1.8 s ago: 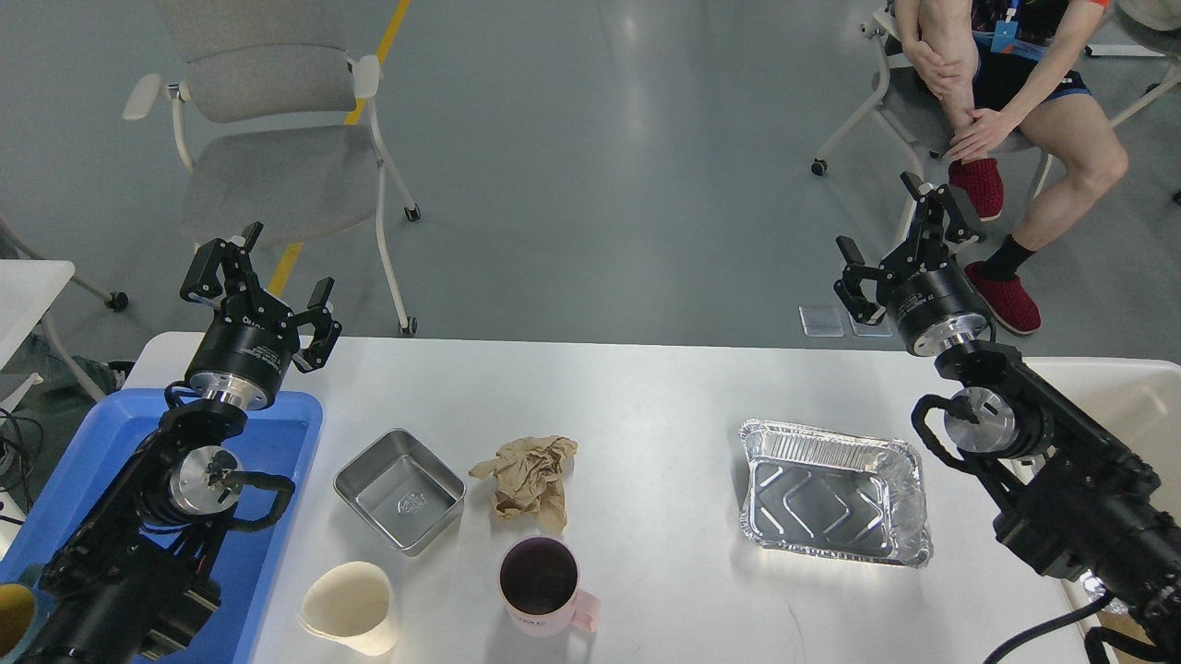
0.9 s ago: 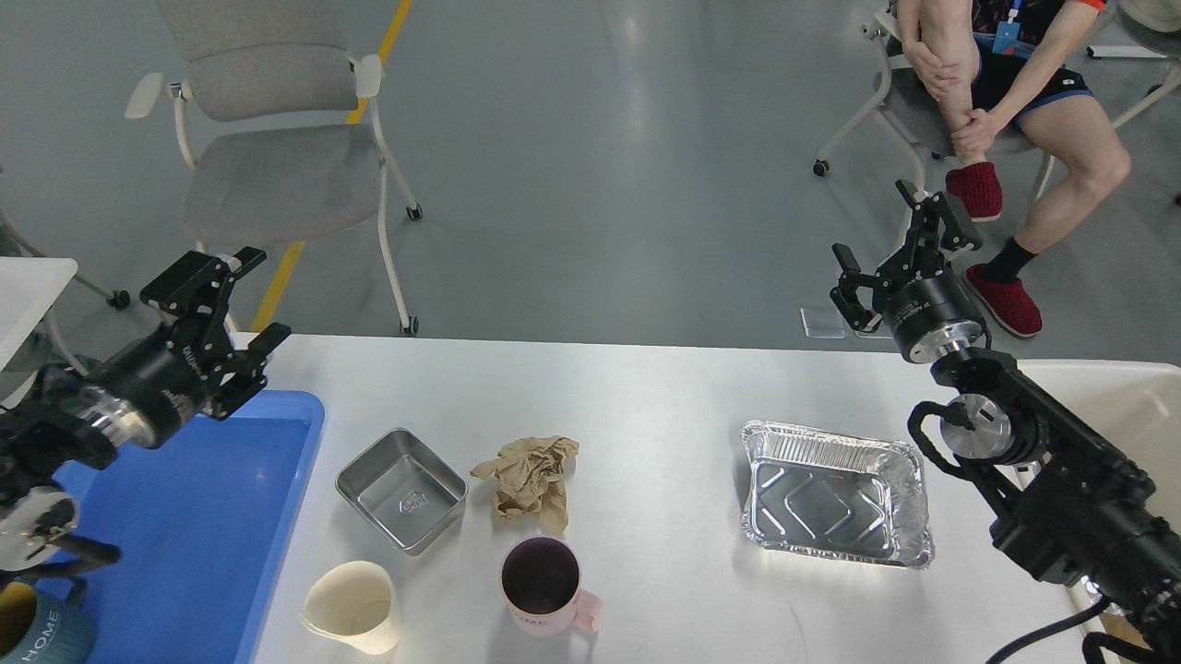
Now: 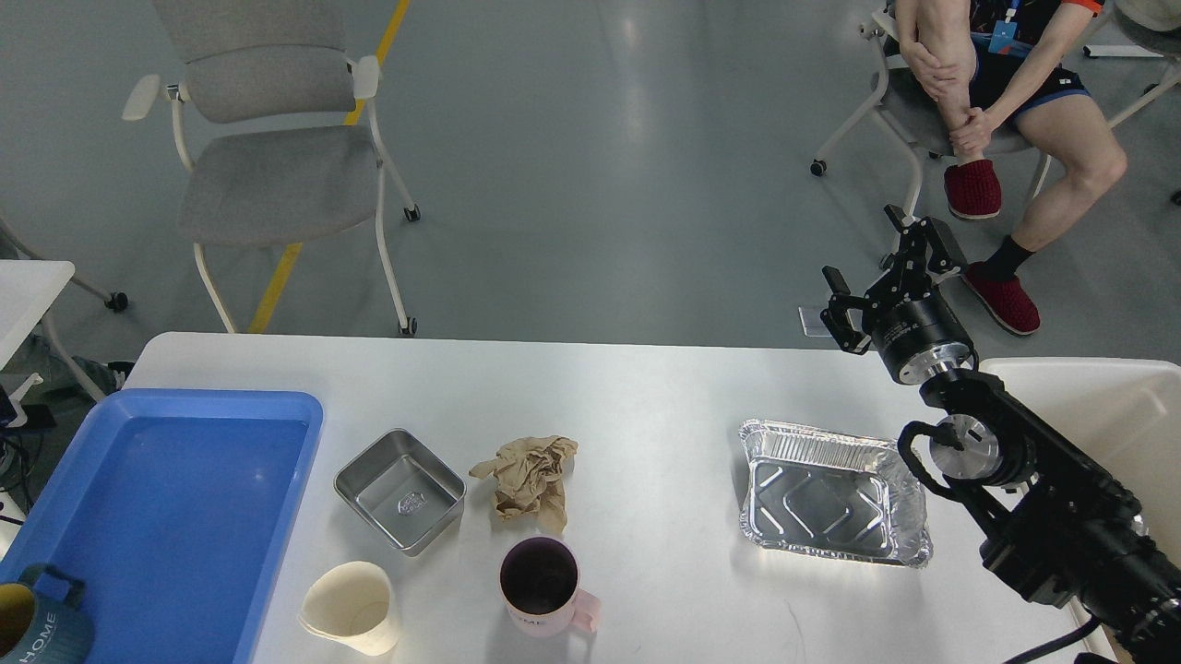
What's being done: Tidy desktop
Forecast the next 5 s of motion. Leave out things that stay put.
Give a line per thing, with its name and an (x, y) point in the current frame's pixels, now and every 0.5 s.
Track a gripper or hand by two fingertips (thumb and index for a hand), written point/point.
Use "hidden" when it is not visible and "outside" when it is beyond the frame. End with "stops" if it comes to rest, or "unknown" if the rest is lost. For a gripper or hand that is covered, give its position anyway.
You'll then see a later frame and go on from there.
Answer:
pink mug: (544, 587) (544, 587) (544, 587) (544, 587) (544, 587) (542, 585) (534, 573) (449, 464) (288, 428) (224, 512) (160, 595)
robot's left gripper: (57, 419)/outside (128, 427)/(66, 485) (259, 363)/(202, 397) (484, 434)/(428, 440) (521, 525)/(471, 523) (523, 548)/(497, 548) (498, 554)/(498, 554) (454, 451)/(454, 451) (117, 403)/(117, 403) (25, 532)/(25, 532) (105, 611)/(72, 625)
robot's right gripper: (885, 202)/(828, 258) (882, 203)/(826, 259) (858, 213)/(805, 269) stops

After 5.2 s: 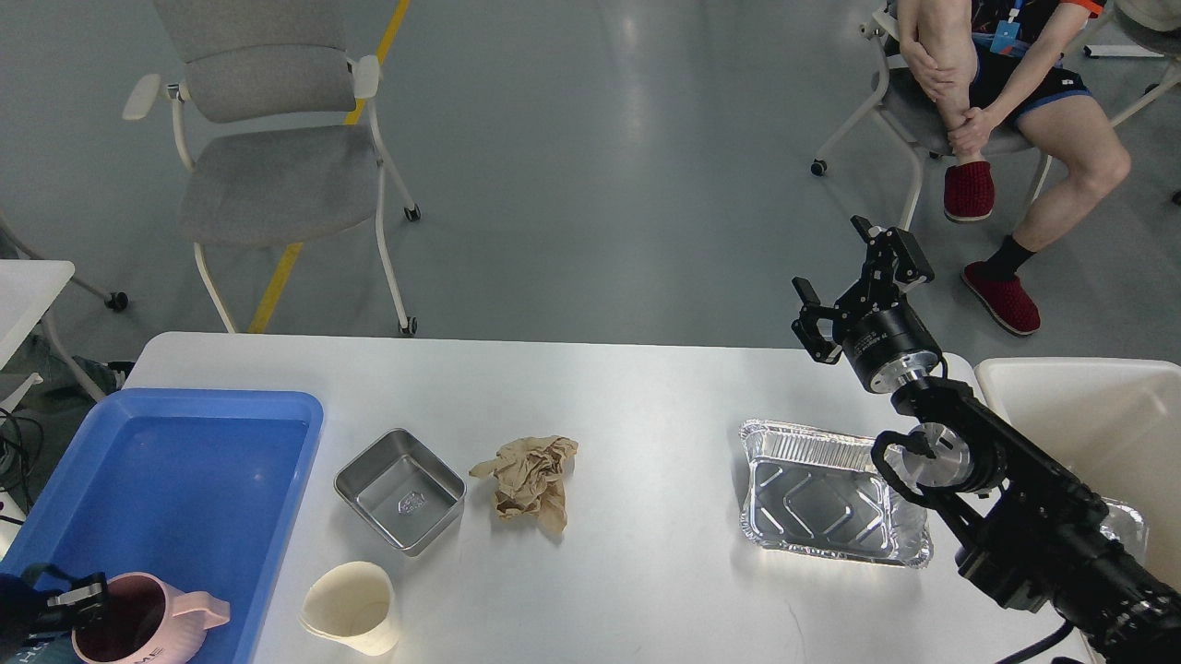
small steel pan: (400, 491) (400, 491) (400, 491) (400, 491) (400, 491) (392, 502) (339, 491) (184, 394) (99, 367) (52, 369) (130, 450)
white paper cup: (351, 609) (351, 609) (351, 609) (351, 609) (351, 609) (373, 618) stops
hand on the left: (954, 70)/(947, 90) (954, 70)/(947, 90) (954, 70)/(947, 90) (954, 70)/(947, 91) (943, 73)/(943, 101) (976, 77)/(965, 100) (998, 43)/(993, 65) (1000, 54)/(995, 76) (1011, 45)/(1006, 65) (1030, 29)/(1022, 52) (1048, 13)/(1038, 29)
hand on the right: (963, 111)/(948, 133) (963, 111)/(948, 133) (963, 111)/(948, 133) (964, 111)/(949, 133) (1017, 130)/(1007, 150) (1072, 79)/(1066, 94) (1061, 34)/(1065, 52) (1053, 40)/(1060, 59) (1047, 38)/(1047, 55) (1039, 28)/(1046, 48) outside
robot's left gripper: (120, 603)/(60, 630) (119, 549)/(34, 594) outside (240, 428)/(175, 471) (369, 489)/(323, 534) (379, 543)/(373, 549) (319, 538)/(319, 538) (182, 434)/(182, 434) outside (29, 430)/(29, 430) (132, 523)/(130, 524)
robot's right gripper: (851, 212)/(798, 268) (849, 211)/(796, 267) (844, 212)/(791, 269) (841, 216)/(787, 272) (841, 218)/(789, 274) (844, 228)/(793, 283) (844, 233)/(792, 288) (843, 231)/(791, 287) (839, 233)/(787, 289) (839, 238)/(787, 293) (841, 243)/(789, 298)

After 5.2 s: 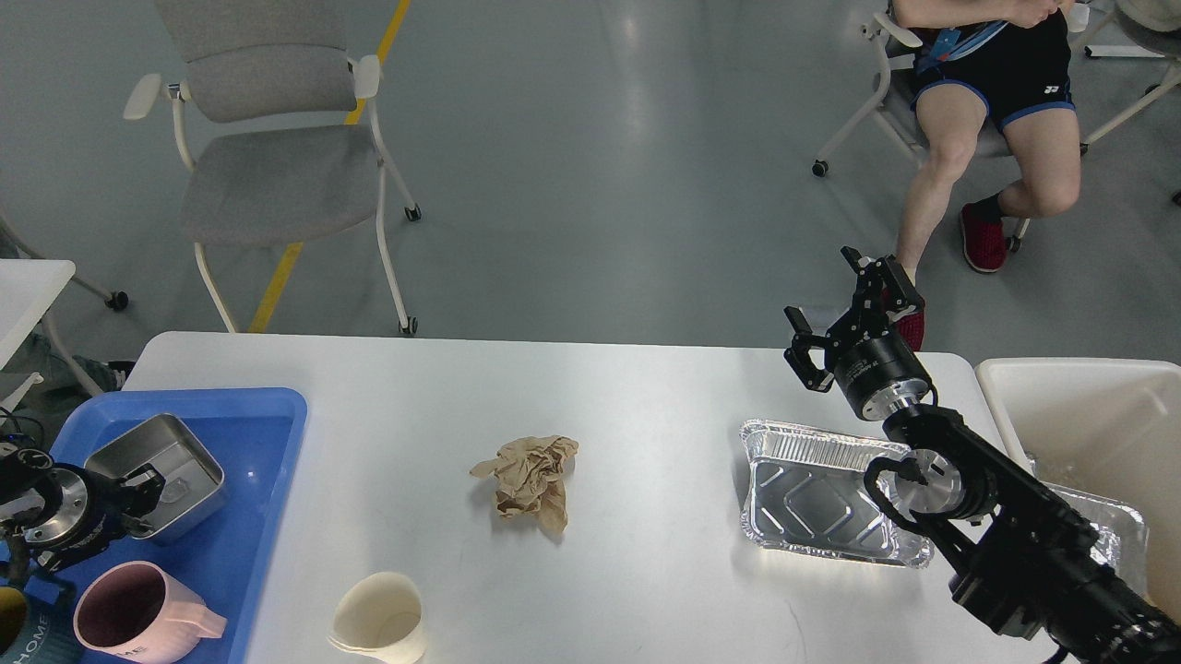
aluminium foil tray: (834, 492) (834, 492) (834, 492) (834, 492) (834, 492) (834, 492) (834, 492) (834, 492) (828, 492) (796, 474) (756, 398)
hand on the left: (1054, 7)/(1043, 22) (1050, 9)/(1039, 24) (1054, 7)/(1043, 22) (1039, 28)/(1030, 44) (1030, 35)/(1023, 52) (1028, 35)/(1021, 52) (1034, 38)/(1030, 55) (1055, 54)/(1073, 74) stops
robot's left gripper: (149, 512)/(119, 537) (161, 474)/(102, 528) (297, 231)/(273, 296) (352, 226)/(403, 289) (323, 263)/(383, 318) (314, 287)/(374, 341) (309, 304)/(368, 356) (313, 309)/(371, 363) (313, 311)/(370, 364) (309, 312)/(366, 365) (304, 318)/(361, 371)
robot's right gripper: (841, 244)/(790, 298) (841, 242)/(790, 296) (839, 238)/(787, 293) (874, 253)/(838, 315) (984, 387)/(1027, 449) (1110, 436)/(1179, 492) (972, 473)/(1037, 510) (891, 482)/(951, 516) (880, 511)/(880, 511) (853, 482)/(853, 482) (822, 396)/(822, 396)

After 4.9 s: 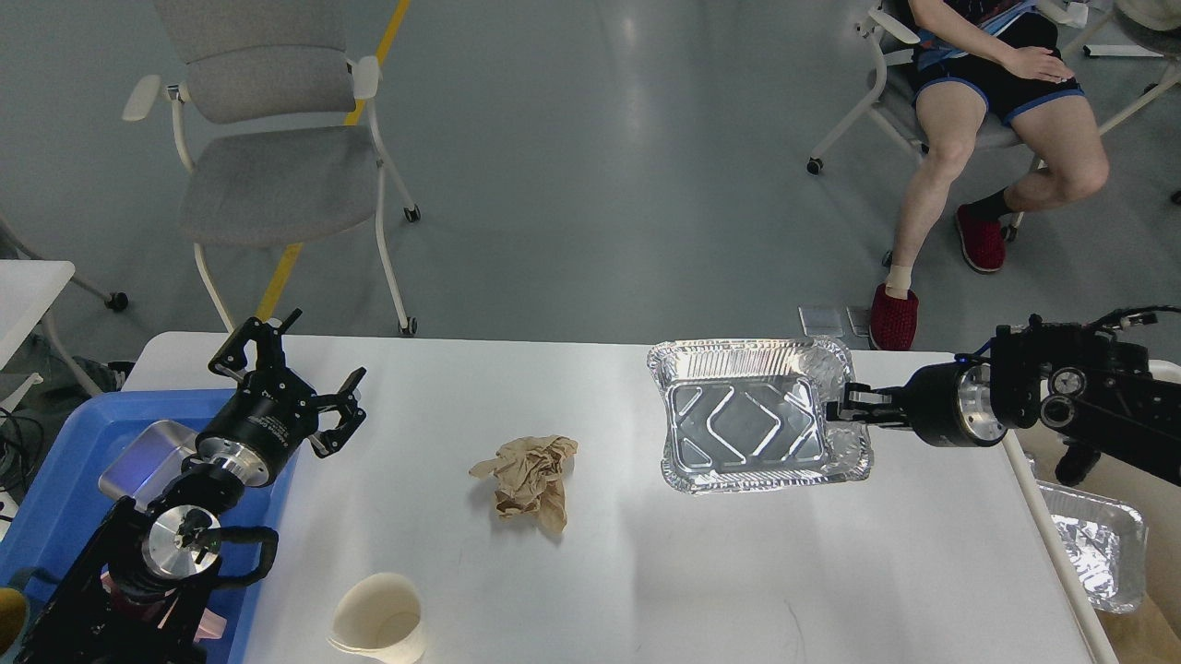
white paper cup: (380, 620) (380, 620) (380, 620) (380, 620) (380, 620) (380, 620) (371, 608) (264, 465) (216, 285) (520, 257) (675, 314)
aluminium foil tray: (760, 413) (740, 354) (716, 352) (711, 356) (705, 354) (705, 354) stops
robot's left gripper: (304, 315)/(361, 368) (306, 326)/(361, 380) (344, 404)/(326, 466) (133, 491)/(60, 537) (321, 534)/(260, 556) (359, 590)/(318, 600) (359, 622)/(359, 622) (210, 417)/(210, 417) (186, 276)/(186, 276) (559, 236)/(559, 236) (674, 326)/(628, 335)
robot's right gripper: (822, 405)/(822, 405) (791, 367)/(791, 367) (780, 365)/(780, 365) (776, 369)/(776, 369) (771, 368)/(771, 368) (770, 367)/(770, 367) (771, 366)/(771, 366) (770, 366)/(770, 366) (765, 366)/(765, 366) stops

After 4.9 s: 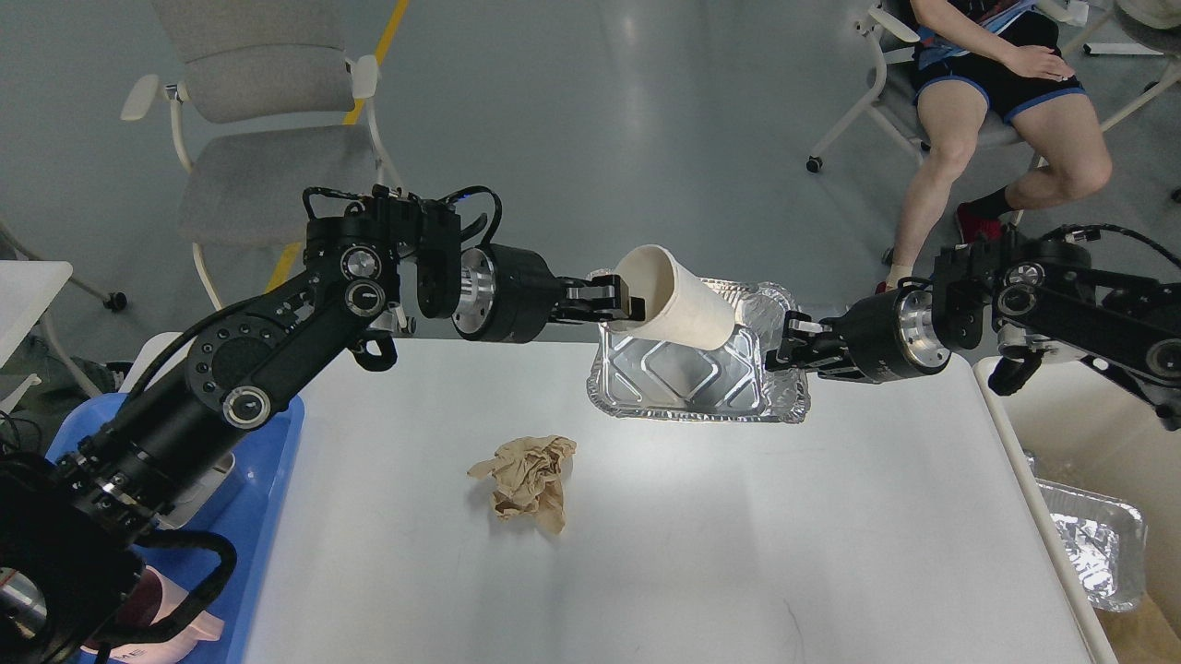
white paper cup: (672, 301) (684, 344) (683, 379) (682, 385) (681, 389) (685, 390) (691, 388) (696, 389) stops
crumpled brown paper: (528, 480) (528, 480) (528, 480) (528, 480) (528, 480) (528, 480) (540, 474) (554, 465) (559, 461) (441, 392) (270, 217)
robot's left gripper: (644, 305)/(641, 305) (684, 301)/(623, 318) (477, 276)/(416, 279) (216, 323)/(149, 331) (321, 367)/(265, 386) (484, 436)/(436, 472) (531, 459)/(489, 497) (547, 474)/(539, 478) (543, 480)/(543, 480) (418, 355)/(418, 355) (230, 164)/(230, 164)

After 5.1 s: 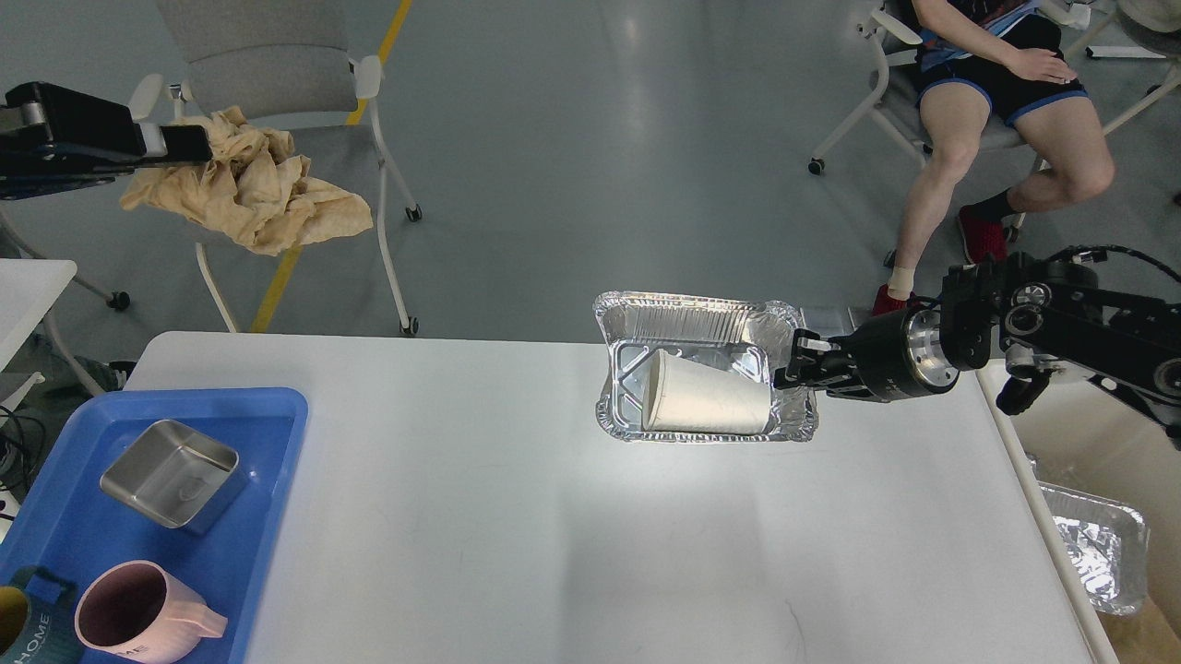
white paper cup: (705, 393) (701, 393) (706, 393) (709, 396) (711, 400) (827, 406) (979, 407) (1126, 429) hidden hidden hidden
crumpled brown paper: (247, 186) (370, 216) (650, 306) (682, 322) (698, 332) (836, 351) (1007, 365) (1169, 393) (1098, 492) (1076, 539) (1065, 531)
aluminium foil tray: (703, 367) (703, 367) (706, 367) (709, 370) (711, 373) (834, 385) (995, 395) (1150, 424) (1103, 514) (1089, 554) (1080, 548)
hand on the left: (1057, 54)/(1076, 76) (1057, 54)/(1076, 76) (1057, 54)/(1076, 76) (1047, 54)/(1056, 75) (1035, 54)/(1035, 74) (1035, 53)/(1035, 73) (1034, 52)/(1034, 73) (1033, 52)/(1033, 72) (1033, 52)/(1033, 72) (1046, 55)/(1046, 77) (1028, 48)/(1028, 70)
robot's left gripper: (217, 142)/(217, 142) (382, 184)/(381, 184) (650, 278)/(649, 278) (714, 267)/(653, 286) (583, 200)/(571, 266) (278, 273)/(349, 321) (271, 322)/(338, 364) (275, 326)/(341, 368) stops
robot's right gripper: (771, 377)/(771, 377) (769, 376)/(769, 376) (771, 376)/(771, 376) (772, 374)/(772, 374) (778, 386)/(778, 386) (785, 388)/(785, 388) (988, 399)/(988, 399) outside outside (1048, 295)/(1015, 362) unknown

